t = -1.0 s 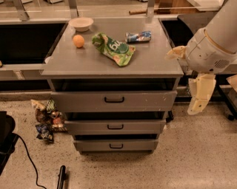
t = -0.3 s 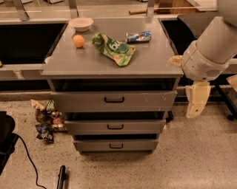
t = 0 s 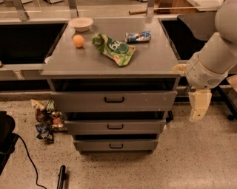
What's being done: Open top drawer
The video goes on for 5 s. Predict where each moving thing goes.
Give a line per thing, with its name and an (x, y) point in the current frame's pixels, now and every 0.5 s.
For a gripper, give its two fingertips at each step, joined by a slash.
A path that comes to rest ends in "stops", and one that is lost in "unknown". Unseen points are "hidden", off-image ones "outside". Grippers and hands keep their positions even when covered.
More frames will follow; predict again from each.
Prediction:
gray drawer with black handle: (114, 92) (114, 92) (114, 92) (114, 92) (114, 92) (114, 93) (114, 94) (114, 96) (114, 102) stops
robot gripper with yellow fingers: (172, 69)/(192, 120) (167, 82)/(188, 126) (163, 84)/(184, 127) (160, 85)/(178, 125) (157, 85)/(172, 123) (155, 87)/(167, 120) (154, 90)/(162, 118) (153, 93)/(157, 115) (155, 106)/(156, 115) (154, 103)/(156, 111) (154, 104)/(156, 111)

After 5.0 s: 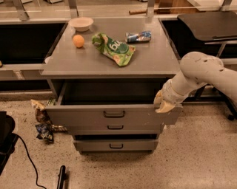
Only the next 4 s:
gray drawer with black handle: (114, 101) (114, 102) (114, 102) (114, 102) (114, 102) (114, 106) (114, 108) (113, 110) (113, 112)
robot gripper with yellow fingers: (154, 104)/(156, 111) (152, 97)/(162, 121) (151, 88)/(166, 127) (150, 95)/(167, 130) (152, 106)/(168, 135) (154, 112)/(163, 131) (157, 116)/(162, 130) (159, 119)/(163, 130) (161, 121)/(163, 130)

